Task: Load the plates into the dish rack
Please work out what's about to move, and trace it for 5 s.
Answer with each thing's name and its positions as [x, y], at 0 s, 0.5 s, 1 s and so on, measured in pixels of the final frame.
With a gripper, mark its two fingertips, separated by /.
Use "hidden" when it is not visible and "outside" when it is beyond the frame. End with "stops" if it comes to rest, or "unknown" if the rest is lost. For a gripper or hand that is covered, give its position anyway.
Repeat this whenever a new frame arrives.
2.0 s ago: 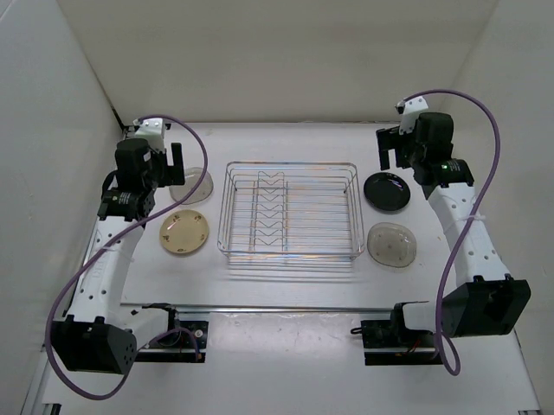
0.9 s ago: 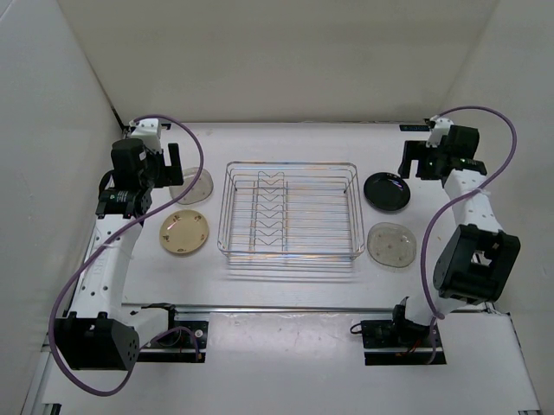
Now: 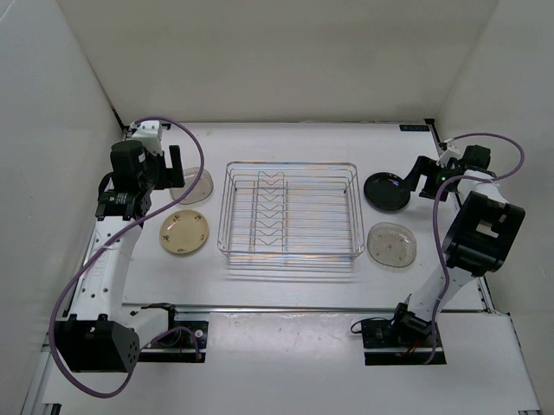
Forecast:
robot's right gripper: [399, 186]/[419, 194] [404, 190]/[421, 199] [406, 185]/[420, 193] [405, 188]/[417, 196] [403, 190]/[415, 198] [400, 192]/[409, 199] [401, 195]/[406, 199] stops

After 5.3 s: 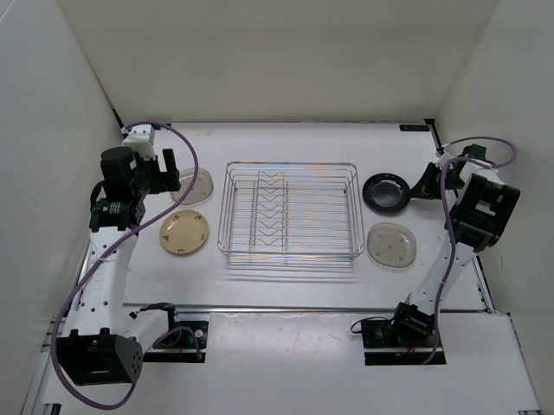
black round plate: [386, 193] [406, 165] [385, 113] [341, 114] [293, 143] [280, 152] [272, 162] [271, 167] stops
robot's right gripper: [408, 195]/[408, 195] [435, 162]/[435, 162] [399, 94]/[399, 94] [330, 129]/[330, 129] [304, 134]/[304, 134] [285, 142]/[285, 142] [278, 150]/[278, 150] [275, 155]/[275, 155] [283, 148]/[283, 148] [281, 152]/[281, 152] [280, 154]/[280, 154]

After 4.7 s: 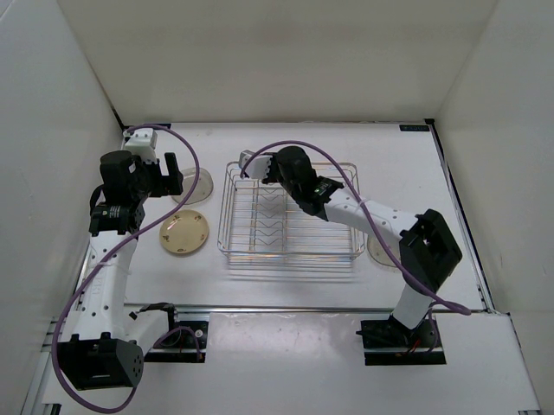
black round plate: [271, 168] [271, 169] [269, 170] [269, 174] [270, 178] stops
robot's left gripper: [150, 174]/[181, 175] [150, 174]/[181, 175] [149, 175]/[180, 175] [150, 176]/[180, 176] [150, 176]/[181, 176] [150, 176]/[181, 176] [149, 176]/[179, 176] [149, 176]/[179, 176] [149, 176]/[179, 176] [147, 176]/[178, 176] [144, 193]/[166, 188]
robot's right gripper: [281, 153]/[281, 153] [281, 155]/[281, 155] [278, 154]/[278, 154] [276, 156]/[276, 156] [277, 163]/[277, 163] [276, 164]/[276, 164] [276, 168]/[276, 168] [276, 170]/[277, 167] [277, 175]/[281, 159] [305, 129]/[319, 100] [387, 166]/[417, 150]

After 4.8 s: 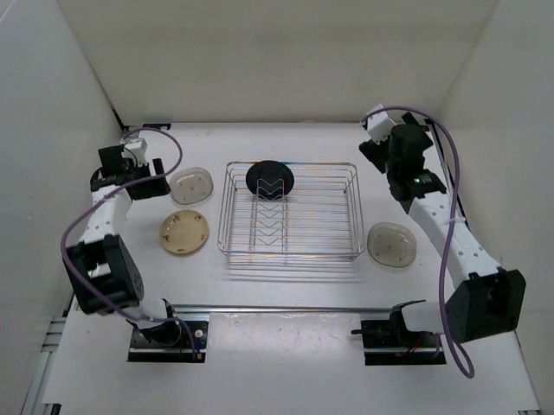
clear glass plate: [191, 185] [191, 185] [191, 185] [191, 185] [192, 188] [189, 187] [188, 166] [221, 140] [243, 162] [253, 166] [261, 174]
robot's left gripper: [144, 192]/[169, 188] [155, 189]/[172, 185] [163, 195]/[175, 191] [167, 190]/[176, 187] [174, 189]/[177, 188] [175, 190]/[175, 190] [155, 153]/[155, 153] [216, 116]/[216, 116] [249, 141]/[249, 141] [265, 143]/[265, 143] [275, 153]/[275, 153]
robot's right gripper: [386, 151]/[416, 132] [387, 187]/[416, 176] [384, 195]/[413, 186] [383, 195]/[412, 186] [384, 194]/[413, 186] [384, 195]/[413, 186] [382, 200]/[410, 191] stops

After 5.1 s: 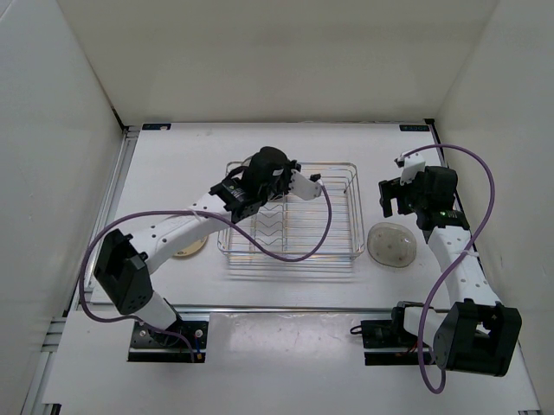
clear glass plate: [263, 176] [266, 181] [268, 185] [269, 193] stops
robot's left gripper: [277, 156]/[277, 156] [282, 164]/[282, 164] [282, 169]/[282, 169] [278, 182]/[278, 182] [278, 187]/[278, 187] [282, 186]/[282, 186] [279, 176]/[276, 188] [195, 124]/[212, 146] [141, 182]/[168, 193] [126, 196]/[157, 199] [122, 204]/[154, 205]
robot's right gripper: [381, 200]/[409, 191] [382, 200]/[410, 191] [383, 201]/[411, 192] [385, 201]/[413, 192] [387, 200]/[415, 191] [390, 199]/[419, 191] [393, 205]/[422, 197] [400, 228]/[423, 225] [401, 237]/[419, 235] [405, 237]/[419, 236] [406, 236]/[417, 236]

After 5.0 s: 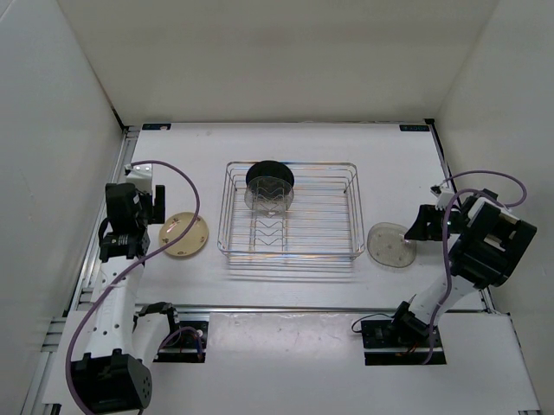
clear glass plate: [391, 245] [391, 245] [390, 245] [390, 252] [415, 193] [395, 137] [307, 142] [283, 168] [272, 180] [269, 184] [268, 188]
robot's right gripper: [405, 236]/[418, 236] [407, 237]/[415, 237] [406, 241]/[411, 241] [407, 246]/[407, 246] [437, 215]/[437, 215] [420, 86]/[420, 86] [308, 126]/[308, 126] [284, 153]/[284, 153] [276, 163]/[276, 163] [271, 163]/[271, 163] [270, 166]/[270, 166]

